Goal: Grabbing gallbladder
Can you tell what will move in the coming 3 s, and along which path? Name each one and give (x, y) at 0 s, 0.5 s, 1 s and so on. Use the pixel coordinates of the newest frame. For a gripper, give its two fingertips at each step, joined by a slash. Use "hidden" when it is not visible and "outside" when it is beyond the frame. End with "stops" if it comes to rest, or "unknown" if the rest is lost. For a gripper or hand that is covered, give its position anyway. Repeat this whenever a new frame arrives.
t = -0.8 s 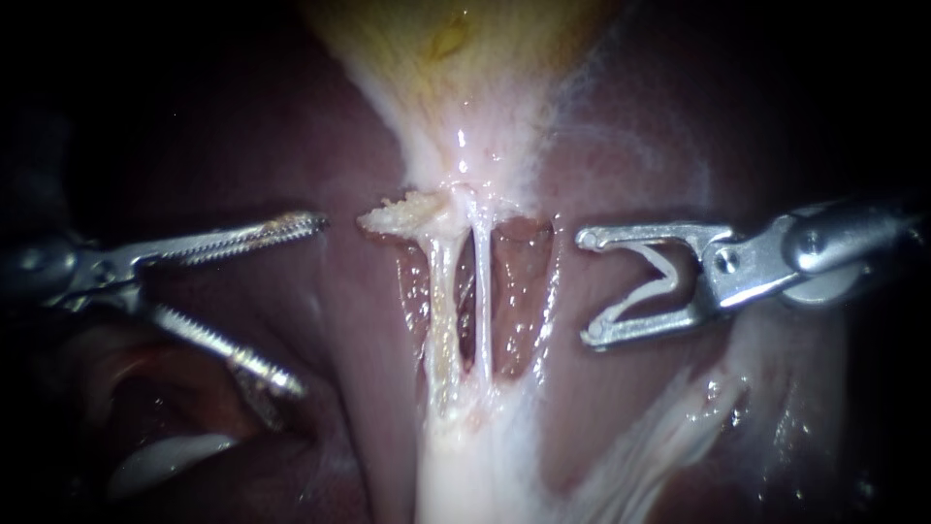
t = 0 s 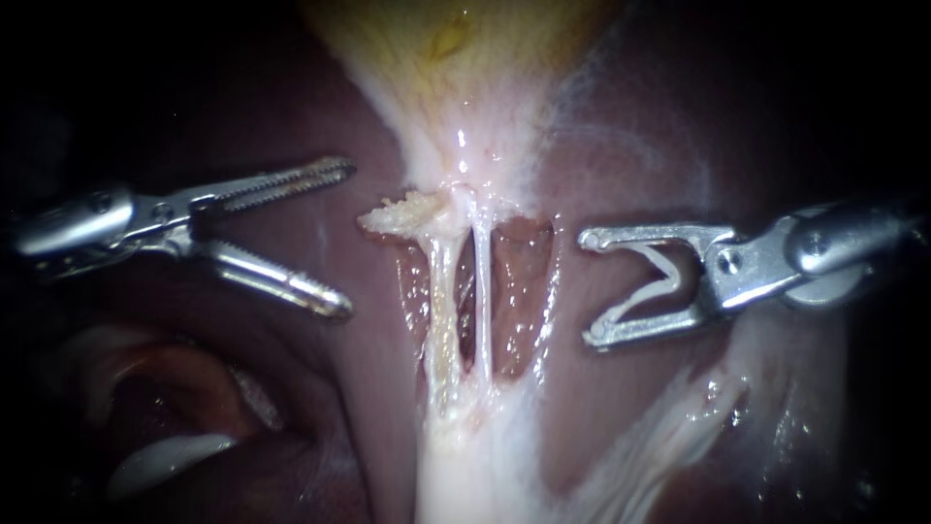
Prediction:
left gripper: (352, 169)/(351, 310) (391, 179)/(396, 293) (416, 189)/(423, 253) (412, 206)/(415, 240) (398, 216)/(398, 232) (369, 211)/(369, 227) (352, 202)/(352, 218)

